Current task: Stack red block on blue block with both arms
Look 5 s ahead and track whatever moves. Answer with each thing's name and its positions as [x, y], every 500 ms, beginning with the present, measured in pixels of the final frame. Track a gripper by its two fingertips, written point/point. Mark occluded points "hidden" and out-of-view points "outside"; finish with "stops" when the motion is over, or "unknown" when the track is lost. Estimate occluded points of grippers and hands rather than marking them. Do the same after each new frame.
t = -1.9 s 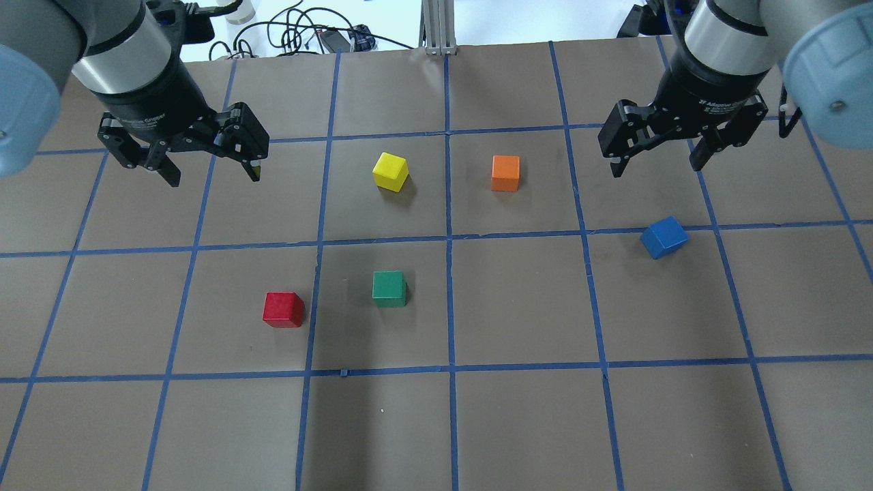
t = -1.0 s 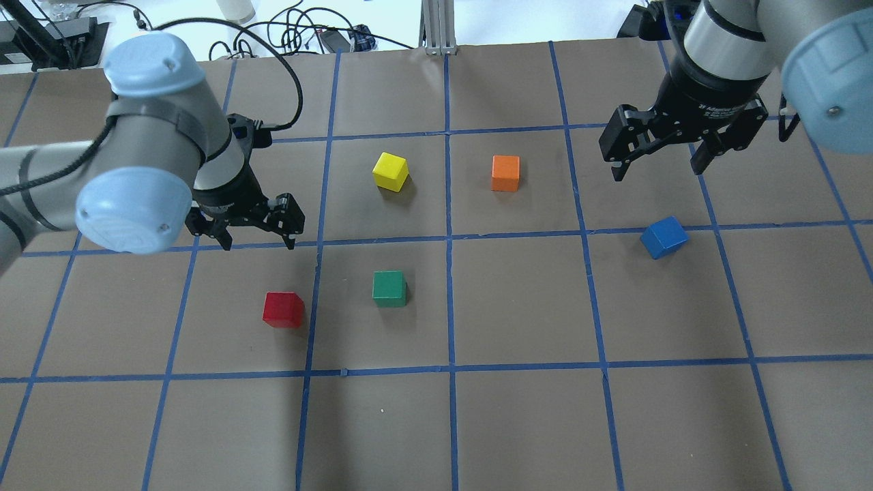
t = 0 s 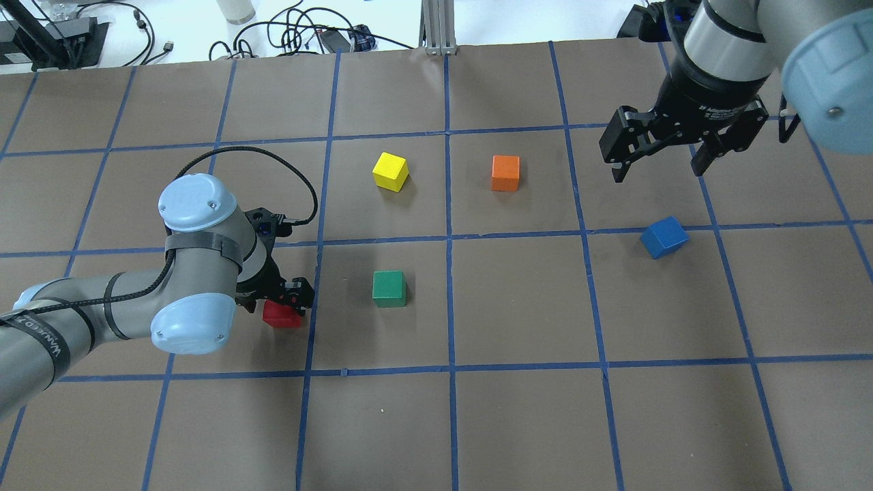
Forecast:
red block: [284, 310] [304, 263] [330, 221] [410, 221] [441, 228] stops
robot's left gripper: [256, 307]/[304, 309] [274, 286]/[302, 285] [317, 217]/[346, 214] [406, 209]/[435, 206] [432, 229]/[460, 229] [401, 204]/[448, 206] [300, 169]/[354, 173] [205, 186]/[272, 192] [189, 171]/[258, 174] [189, 172]/[258, 176] [191, 177]/[260, 181]
robot's right gripper: [619, 176]/[692, 171] [619, 177]/[692, 171] [619, 178]/[692, 172] [619, 179]/[691, 173] [619, 182]/[691, 176] [616, 179]/[688, 173] [602, 179]/[669, 173] [514, 170]/[573, 167] [441, 189]/[493, 190] [429, 211]/[476, 214] [426, 228]/[472, 232]

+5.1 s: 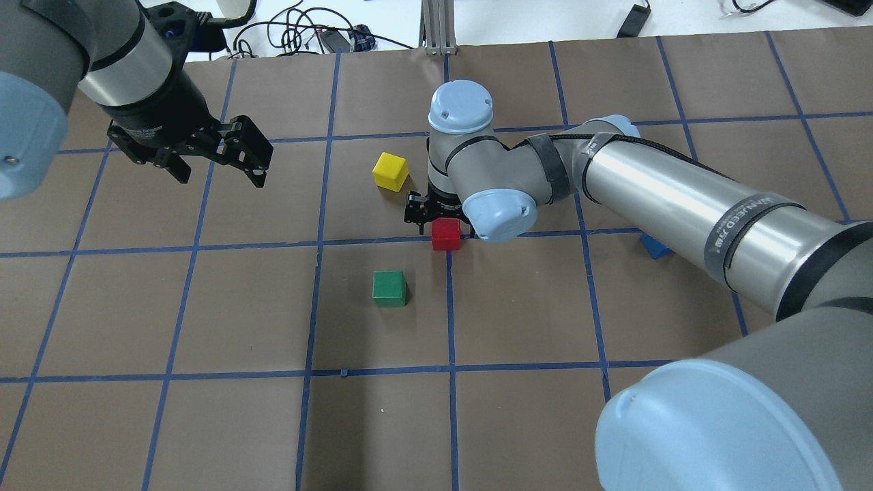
red block: [446, 232] [446, 233] [494, 200] [591, 163] [664, 166] [684, 184] [682, 200] [680, 216] [682, 223] stops
robot's right gripper: [425, 230]/[472, 233] [434, 237]/[463, 239] [466, 208]/[497, 209] [579, 166]/[614, 163] [663, 172]/[693, 166] [672, 193]/[699, 184] [665, 212]/[691, 203] [669, 225]/[695, 216] [673, 232]/[699, 222] stops

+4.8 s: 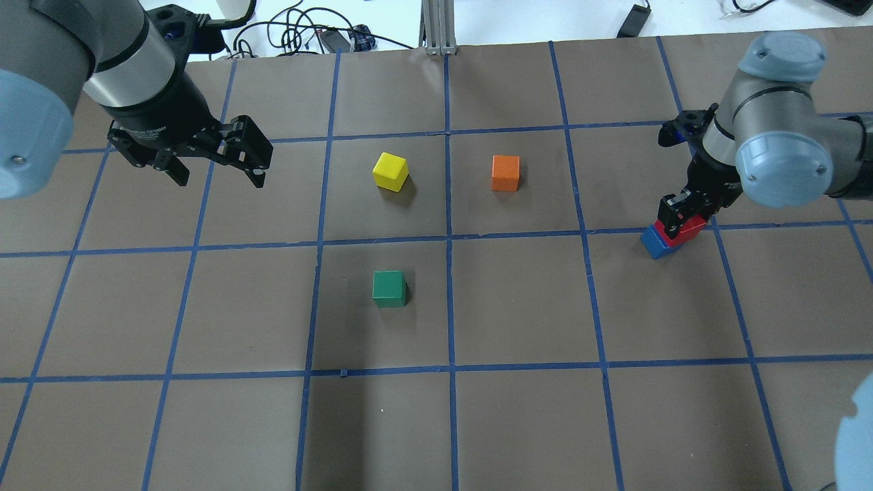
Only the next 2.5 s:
robot's right gripper: [671, 234]/[697, 224] [670, 233]/[697, 223] [667, 226]/[711, 209] [693, 189]/[748, 173] [659, 157]/[728, 146] [597, 168]/[669, 156]

